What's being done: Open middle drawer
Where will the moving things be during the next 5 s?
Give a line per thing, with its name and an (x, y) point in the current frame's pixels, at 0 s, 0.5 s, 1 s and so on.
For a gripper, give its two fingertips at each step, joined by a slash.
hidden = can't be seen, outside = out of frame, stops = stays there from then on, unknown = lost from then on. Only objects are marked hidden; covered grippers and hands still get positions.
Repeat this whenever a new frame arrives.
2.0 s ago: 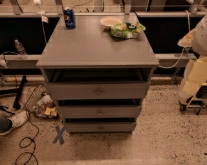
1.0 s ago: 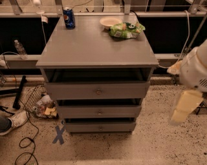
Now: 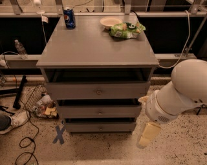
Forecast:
robot gripper: (138, 100)/(140, 147) (135, 103)/(136, 148) (123, 112)/(124, 151) (114, 114)/(113, 150) (109, 112)/(106, 148) (109, 111)/(106, 145) (108, 109)/(107, 140) (108, 105)/(107, 134) (107, 102)/(107, 129) (106, 100)/(105, 123) (103, 103)/(103, 118)

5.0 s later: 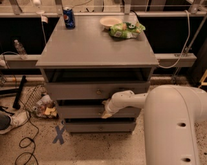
robot gripper: (103, 103)/(103, 118) (102, 104)/(102, 115) (102, 105)/(102, 114) (102, 105)/(102, 114) (102, 105)/(102, 114) (102, 105)/(102, 114) (102, 105)/(102, 114) (102, 104)/(102, 115) (103, 102)/(103, 120) (104, 100)/(104, 124) (106, 99)/(106, 125)

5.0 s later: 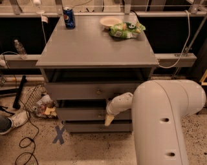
robot gripper: (106, 99)/(106, 125) (107, 103)/(107, 121) (108, 105)/(106, 116) (108, 106)/(107, 118) (108, 107)/(107, 119) (109, 108)/(107, 120) (109, 109)/(107, 120) (109, 109)/(108, 120) (109, 109)/(108, 120) (109, 110)/(108, 121) (109, 112)/(109, 122)

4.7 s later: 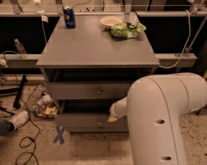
robot gripper: (109, 111)/(108, 121) (110, 112)/(109, 122) (110, 113)/(109, 123) (110, 114)/(109, 124) (110, 115)/(108, 125) (110, 116)/(109, 125) (110, 116)/(109, 126) (110, 117)/(109, 127) (111, 117)/(109, 127) stops

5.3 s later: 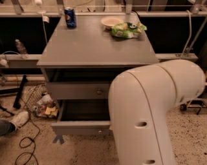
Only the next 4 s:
robot gripper: (111, 119)/(110, 129) (111, 119)/(110, 129) (112, 120)/(110, 130) (112, 121)/(110, 131) (111, 122)/(110, 132) (112, 122)/(110, 132) (112, 122)/(110, 132) (112, 120)/(110, 134) (112, 118)/(110, 135)

